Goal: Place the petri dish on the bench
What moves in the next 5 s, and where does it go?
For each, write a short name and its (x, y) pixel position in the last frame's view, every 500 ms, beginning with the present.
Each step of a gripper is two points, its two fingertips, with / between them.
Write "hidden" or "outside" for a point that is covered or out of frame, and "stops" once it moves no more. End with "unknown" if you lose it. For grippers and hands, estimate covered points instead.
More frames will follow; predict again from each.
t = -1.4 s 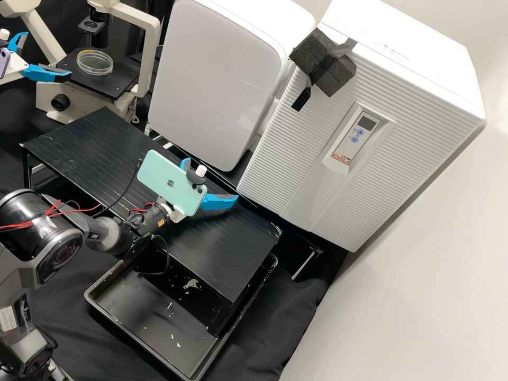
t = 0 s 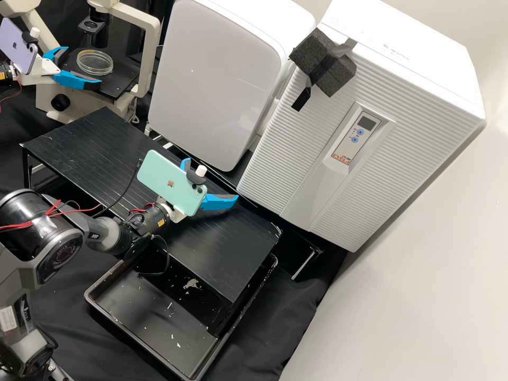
clear petri dish: (94, 62) (94, 62) (94, 62) (94, 62) (94, 62) (95, 62) (96, 63) (92, 64) (87, 64) (83, 65) (99, 91)
left gripper: (102, 83)/(68, 48) (103, 79)/(70, 44) (109, 76)/(75, 42) (113, 75)/(77, 42) (113, 75)/(77, 42) (113, 74)/(83, 44) (113, 73)/(88, 47) (108, 74)/(84, 48) (103, 74)/(80, 49) (98, 75)/(75, 50) (109, 103)/(98, 75)

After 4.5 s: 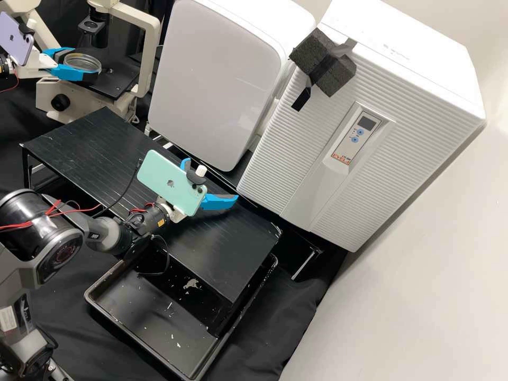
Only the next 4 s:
clear petri dish: (83, 65) (99, 91) (115, 117) (132, 144) (140, 167) (147, 177) stops
left gripper: (98, 75)/(75, 50) (109, 103)/(98, 75) (120, 131)/(121, 100) (130, 160)/(144, 125) (137, 185)/(152, 150) (144, 194)/(159, 156) (143, 194)/(157, 151) (142, 194)/(156, 147) (141, 194)/(155, 143)

